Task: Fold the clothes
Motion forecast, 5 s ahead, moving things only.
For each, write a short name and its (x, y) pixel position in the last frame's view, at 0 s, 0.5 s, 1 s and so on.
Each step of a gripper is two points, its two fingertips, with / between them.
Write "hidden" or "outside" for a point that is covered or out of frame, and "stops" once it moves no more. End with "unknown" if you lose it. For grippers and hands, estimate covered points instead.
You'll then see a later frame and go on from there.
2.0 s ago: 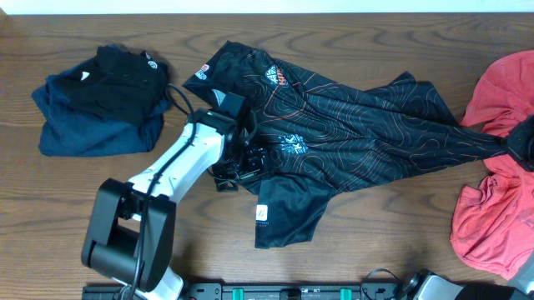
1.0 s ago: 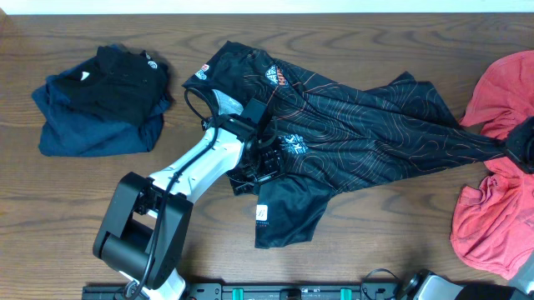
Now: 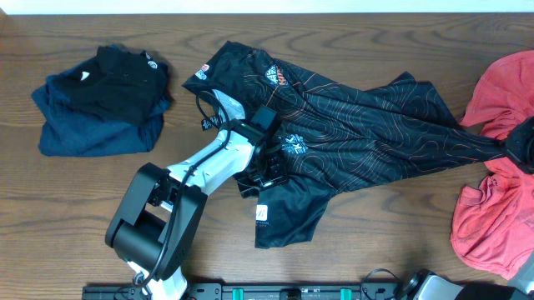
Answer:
robot's left gripper: (266, 190)/(291, 182) (276, 184)/(297, 177) (276, 184)/(290, 179) (282, 181)/(282, 180) (280, 179)/(282, 179) (274, 193)/(278, 192) (271, 194)/(281, 191) (270, 197)/(278, 196) (277, 198)/(277, 198) (279, 186)/(280, 186) (265, 204)/(279, 201)

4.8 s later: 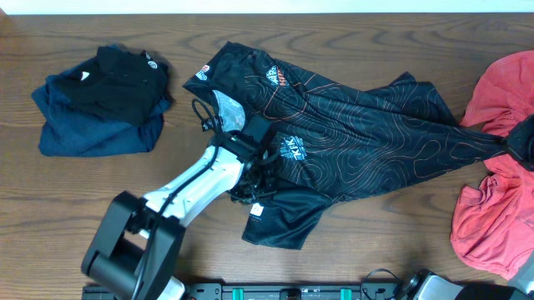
black patterned jersey: (325, 138) (325, 138) (325, 138) (325, 138) (325, 138) (325, 138) (326, 135) (338, 135) (356, 139) (369, 141) (372, 142)
robot's left gripper: (272, 196)/(279, 195) (265, 203)/(280, 199) (272, 203)/(283, 201) (281, 211)/(292, 209) (279, 204)/(290, 202) (281, 197)/(283, 197) (277, 201)/(277, 201) (203, 101)/(204, 101) (123, 53)/(124, 53) (186, 78)/(187, 78) (278, 158)/(280, 159)
robot's right gripper: (511, 146)/(511, 146) (511, 146)/(511, 146) (511, 146)/(511, 146) (511, 146)/(511, 146) (511, 146)/(511, 146) (511, 146)/(511, 146) (511, 146)/(511, 146) (512, 145)/(512, 145) outside outside outside

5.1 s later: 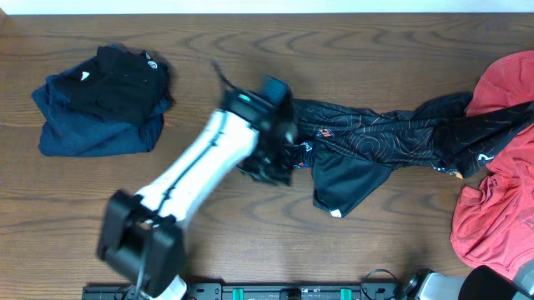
black patterned jersey: (372, 142) (372, 142) (372, 142) (372, 142) (373, 139) (355, 129) (350, 150) (353, 159) stops
robot's left gripper: (288, 177)/(296, 178) (321, 208)/(340, 216) (332, 205)/(353, 215) (337, 203)/(351, 209) (323, 173)/(323, 173) (232, 70)/(233, 70) (170, 48)/(172, 48) (251, 127)/(251, 127) (288, 213)/(303, 215) (303, 213)/(330, 212) (299, 222)/(325, 216)
robot's right gripper: outside outside outside outside outside (532, 112)/(532, 112) outside (528, 99)/(528, 99) (528, 101)/(530, 102) stops

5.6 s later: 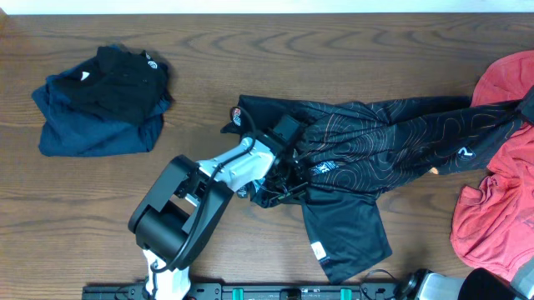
black patterned jersey: (353, 159) (359, 150) (367, 137) (348, 126) (299, 106) (315, 83) (219, 15) (321, 68) (321, 86) (321, 103) (321, 117)
robot's left gripper: (312, 200)/(318, 198) (314, 193)/(315, 193) (302, 127)/(303, 127) (227, 62)/(228, 62) outside outside outside (227, 79)/(228, 79) (235, 178)/(236, 178) (227, 171)/(228, 171) (226, 136)/(227, 136)
robot's right gripper: (526, 105)/(526, 105) (525, 104)/(526, 105) (525, 104)/(526, 104) (528, 104)/(528, 104) outside outside outside (490, 75)/(490, 75) (483, 155)/(483, 155) (476, 157)/(476, 157) (473, 126)/(473, 126)

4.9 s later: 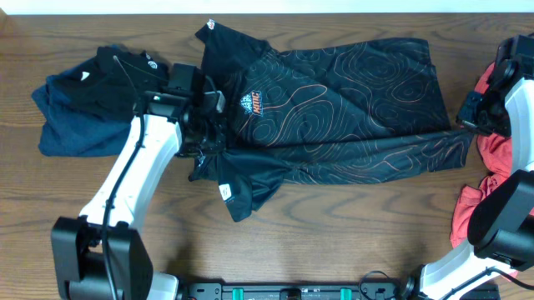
black patterned jersey: (321, 118) (319, 115) (317, 113) (317, 112) (317, 111) stops
robot's left gripper: (230, 139)/(231, 139) (219, 121)/(220, 121) (221, 119)/(222, 118) (215, 112)/(216, 112) (206, 113)/(227, 109) (222, 136)/(247, 131) (245, 142)/(277, 149) (257, 151)/(286, 164) (268, 154)/(268, 154) (261, 114)/(262, 114) (258, 96)/(266, 99)
robot's right gripper: (473, 130)/(473, 130) (466, 118)/(466, 118) (448, 120)/(448, 120) (453, 112)/(453, 112) (448, 114)/(457, 118) (438, 143)/(446, 146) (433, 156)/(440, 159) stops

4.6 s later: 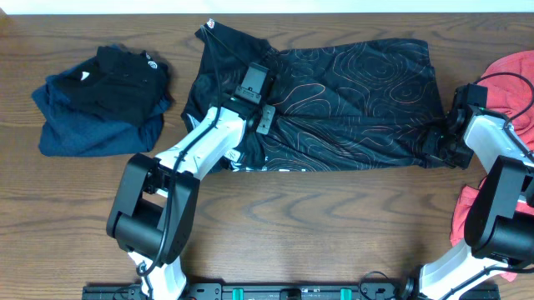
black patterned jersey: (315, 107) (315, 107) (315, 107) (315, 107) (315, 107) (315, 107) (313, 119) (310, 130) (307, 137) stops
robot's left gripper: (261, 105)/(261, 106) (251, 96)/(271, 104) (221, 98)/(259, 108) (186, 147)/(225, 144) (198, 155)/(235, 148) (200, 156)/(235, 148) (211, 167)/(212, 167) (194, 187)/(195, 187) (175, 194)/(198, 187) (183, 163)/(211, 153) (197, 154)/(225, 146)
robot's right gripper: (433, 157)/(440, 160) (433, 157)/(440, 160) (432, 153)/(439, 156) (446, 131)/(472, 146) (442, 155)/(461, 167) (441, 164)/(451, 171) (445, 173)/(445, 173) (452, 192)/(452, 192) (468, 179)/(475, 184) (448, 166)/(459, 174) (436, 169)/(448, 178)

